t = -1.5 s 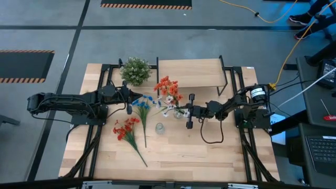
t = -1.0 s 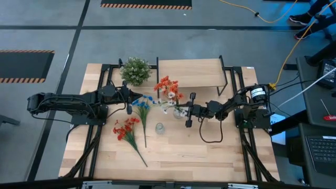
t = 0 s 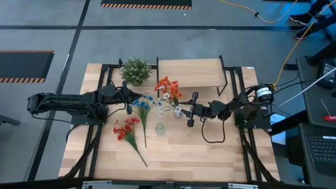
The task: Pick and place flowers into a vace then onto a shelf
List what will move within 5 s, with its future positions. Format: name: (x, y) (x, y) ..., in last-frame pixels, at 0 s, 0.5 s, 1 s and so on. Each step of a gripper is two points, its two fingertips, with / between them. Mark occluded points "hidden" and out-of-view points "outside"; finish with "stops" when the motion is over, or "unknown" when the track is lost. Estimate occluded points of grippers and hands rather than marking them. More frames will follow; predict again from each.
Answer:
robot's left gripper: (143, 95)/(143, 95) (143, 95)/(143, 96) (143, 95)/(143, 95) (143, 95)/(143, 96) (141, 90)/(144, 98) (140, 89)/(143, 98) (142, 98)/(147, 106) (140, 109)/(147, 115) (139, 115)/(147, 119) (142, 121)/(150, 124) (139, 121)/(147, 124)
robot's right gripper: (177, 108)/(178, 104) (179, 110)/(181, 105) (188, 105)/(189, 103) (192, 100)/(192, 100) (192, 96)/(193, 96) (192, 97)/(192, 97) (192, 100)/(192, 99) stops

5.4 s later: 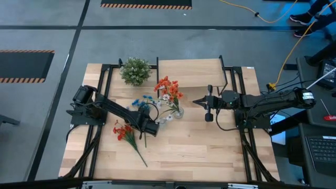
blue flower bunch: (143, 114) (143, 114) (143, 114) (144, 114) (144, 114) (143, 111) (142, 109) (139, 103) (138, 99) (138, 94) (143, 103)
robot's left gripper: (142, 121)/(150, 124) (141, 121)/(149, 124) (142, 121)/(149, 123) (143, 121)/(148, 123) (144, 122)/(146, 123) (144, 122)/(145, 123) (141, 116)/(141, 116) (140, 112)/(140, 112) (138, 107)/(138, 107) (139, 102)/(139, 103) (144, 112)/(145, 112)

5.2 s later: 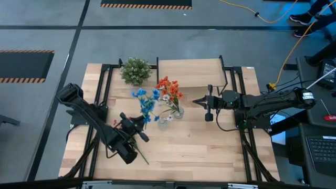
blue flower bunch: (146, 108) (158, 116) (171, 124) (177, 127) (172, 123) (167, 119) (164, 118) (163, 119) (163, 120) (166, 120) (169, 120)
robot's left gripper: (148, 114)/(148, 115) (161, 121)/(161, 121) (170, 122)/(170, 122) (175, 126)/(176, 126) (172, 126)/(172, 126) (166, 120)/(166, 120) (165, 119)/(166, 119) (164, 120)/(165, 121) (164, 120)/(164, 120) (166, 120)/(166, 120) (166, 122)/(166, 122)

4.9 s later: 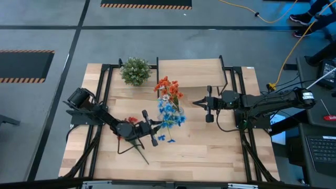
blue flower bunch: (169, 120) (170, 121) (166, 123) stops
robot's left gripper: (166, 122)/(166, 122) (166, 122)/(167, 123) (164, 118)/(166, 122) (161, 119)/(164, 124) (157, 119)/(162, 127) (151, 123)/(156, 131) (147, 125)/(153, 133) (145, 133)/(151, 142) (151, 137)/(156, 147) (162, 145)/(164, 154) (155, 155)/(158, 161)

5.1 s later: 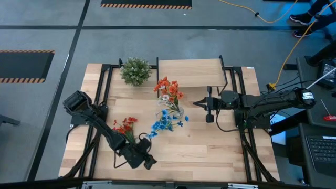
robot's left gripper: (152, 157)/(156, 162) (141, 153)/(148, 156) (131, 156)/(139, 156) (136, 148)/(144, 148) (136, 148)/(144, 148) (133, 150)/(142, 150) (132, 145)/(140, 145) (132, 144)/(140, 143) (129, 139)/(137, 139) (131, 136)/(138, 138) (130, 139)/(135, 139)

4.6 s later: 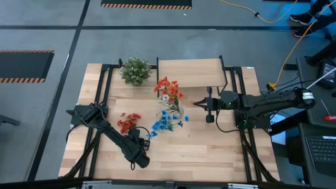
red flower bunch: (131, 134) (131, 135) (131, 135) (132, 135) (133, 134) (131, 134) (132, 126) (135, 118) (138, 110) (138, 103) (138, 104)
robot's left gripper: (131, 136)/(138, 138) (129, 140)/(135, 140) (132, 143)/(137, 143) (132, 142)/(136, 142) (133, 141)/(135, 141) (131, 141)/(132, 141) (130, 133)/(130, 133) (133, 124)/(133, 124) (139, 116)/(139, 117) (136, 102)/(136, 103) (135, 107)/(136, 108)

